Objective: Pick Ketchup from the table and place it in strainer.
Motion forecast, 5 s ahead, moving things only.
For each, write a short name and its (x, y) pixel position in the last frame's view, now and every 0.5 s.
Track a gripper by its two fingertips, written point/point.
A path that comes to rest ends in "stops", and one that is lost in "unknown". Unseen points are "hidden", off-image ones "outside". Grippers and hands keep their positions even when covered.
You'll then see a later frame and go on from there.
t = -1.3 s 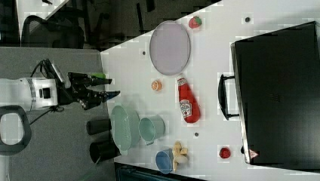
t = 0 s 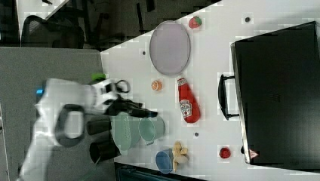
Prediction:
red ketchup bottle: (188, 100) (188, 100) (187, 100) (184, 98) (182, 95) (161, 97) (122, 102) (97, 107) (108, 114) (118, 122) (126, 127)
black robot gripper: (143, 105)/(158, 114) (161, 101)/(171, 106) (173, 99)/(181, 101) (176, 100)/(185, 103) (180, 101)/(188, 104) (162, 105)/(170, 107) (125, 110)/(133, 112) (98, 114)/(106, 117) (98, 115)/(107, 121) (98, 116)/(107, 125) (101, 113)/(111, 127)

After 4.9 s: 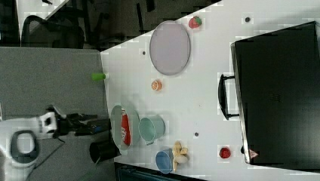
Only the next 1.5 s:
black robot gripper: (98, 116)/(108, 128) (111, 104)/(121, 125) (117, 99)/(126, 125) (114, 103)/(123, 127)

